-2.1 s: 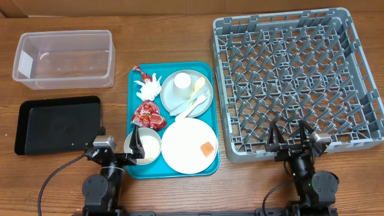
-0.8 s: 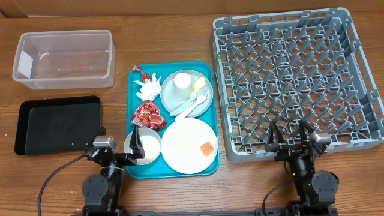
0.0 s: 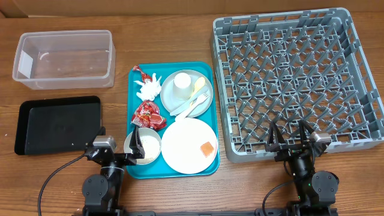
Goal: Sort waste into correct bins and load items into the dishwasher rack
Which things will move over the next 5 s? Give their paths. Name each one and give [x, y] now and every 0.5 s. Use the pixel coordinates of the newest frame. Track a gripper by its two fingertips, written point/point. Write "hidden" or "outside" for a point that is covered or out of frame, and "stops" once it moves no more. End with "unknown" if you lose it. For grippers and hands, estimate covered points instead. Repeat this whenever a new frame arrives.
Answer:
robot's left gripper: [105, 128]/[136, 127] [130, 128]/[151, 131] [123, 131]/[150, 139] [112, 134]/[144, 130] [104, 140]/[136, 132] [118, 135]/[144, 132] [123, 128]/[141, 132] [123, 129]/[139, 137] [126, 130]/[143, 142] [126, 132]/[140, 142] [126, 131]/[144, 144]

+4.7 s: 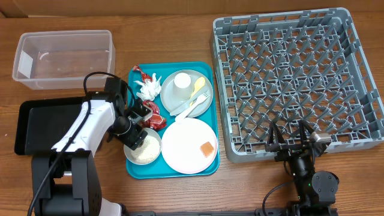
small white bowl: [143, 146] [143, 146] [143, 148] [145, 147] [147, 144] [148, 139] [149, 131] [135, 113] [97, 108] [64, 112] [49, 119]
white rice: [144, 149] [144, 149] [145, 151] [147, 150] [149, 146] [150, 141] [151, 133] [138, 116] [101, 111] [66, 115] [50, 122]
robot's left gripper: [125, 133]/[141, 145] [131, 134]/[140, 140] [133, 136]/[138, 139] [135, 138]/[136, 138] [136, 139]/[136, 139] [134, 140]/[134, 140] [136, 122]/[136, 122] [127, 106]/[127, 106] [75, 113]/[75, 113] [41, 119]/[41, 119] [28, 120]/[28, 120]

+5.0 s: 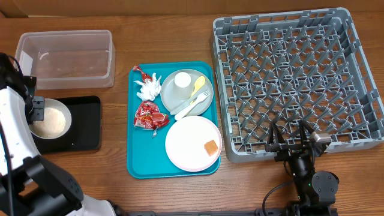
small white bowl: [49, 119] [35, 125] [30, 124] [25, 123] [20, 121] [23, 120] [27, 119] [27, 117] stops
white rice: [50, 122] [35, 129] hidden hidden hidden hidden [54, 122] [58, 122] [62, 122] stops
robot's left gripper: [28, 120]/[28, 120] [11, 125]/[11, 125] [0, 117]/[1, 117] [8, 113]/[9, 113] [9, 114]/[9, 114] [15, 109]/[15, 109] [19, 109]/[19, 109] [19, 106]/[19, 106] [18, 104]/[18, 104] [23, 105]/[23, 105] [21, 105]/[21, 105]

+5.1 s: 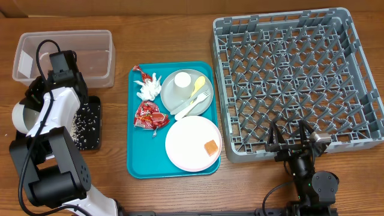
small white bowl: [28, 116] [27, 111] [27, 116] [28, 115] [28, 109] [33, 109] [42, 112] [51, 115] [61, 102] [91, 95] [124, 109]
robot's left gripper: [21, 104]/[21, 104] [21, 97]/[21, 97] [21, 101]/[22, 101] [23, 100]/[23, 100] [19, 97]/[19, 97] [32, 93]/[32, 93] [32, 96]/[32, 96] [33, 99]/[34, 99] [49, 103]/[49, 103] [62, 90]/[62, 90] [108, 110]/[108, 110]

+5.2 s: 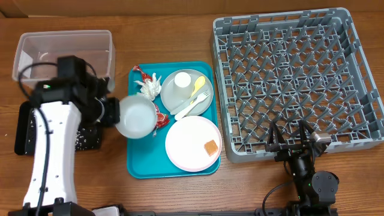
small white bowl: [136, 117] [142, 137] [145, 145] stops
robot's left gripper: [118, 120]/[118, 120] [126, 144]/[126, 144] [128, 150]/[129, 149] [123, 154]/[133, 151] [118, 130]/[133, 125] [96, 131]/[131, 129] [89, 136]/[127, 134] [89, 137]/[127, 134] [89, 137]/[127, 134] [85, 137]/[123, 134] [57, 144]/[98, 130]
robot's right gripper: [272, 122]/[300, 120] [272, 122]/[300, 120] [272, 122]/[300, 120] [272, 122]/[300, 120] [272, 122]/[300, 120] [272, 122]/[300, 120] [272, 122]/[300, 120] [272, 122]/[300, 120] [268, 124]/[290, 118] [271, 149]/[271, 127] [275, 134]/[290, 114]

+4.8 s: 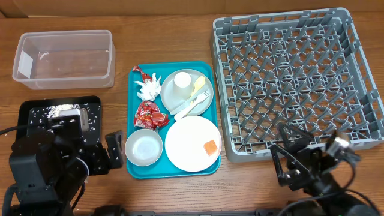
small white bowl: [144, 148] [144, 148] [144, 148] [144, 148] [144, 148] [144, 148] [144, 148] [143, 148] [141, 150] [140, 153] [160, 117]
robot's left gripper: [81, 138]/[120, 133] [29, 150]/[70, 126] [10, 159]/[50, 129] [1, 169]/[40, 135] [3, 177]/[40, 141] [9, 176]/[46, 141] [12, 175]/[49, 141] stops
robot's right gripper: [273, 144]/[280, 123] [266, 113]/[284, 99] [205, 121]/[226, 104] [155, 127]/[183, 115] [149, 144]/[175, 131] [148, 149]/[167, 140] [149, 148]/[166, 140] [153, 147]/[162, 143] [155, 146]/[162, 143] [158, 145]/[158, 145] [164, 130]/[164, 130]

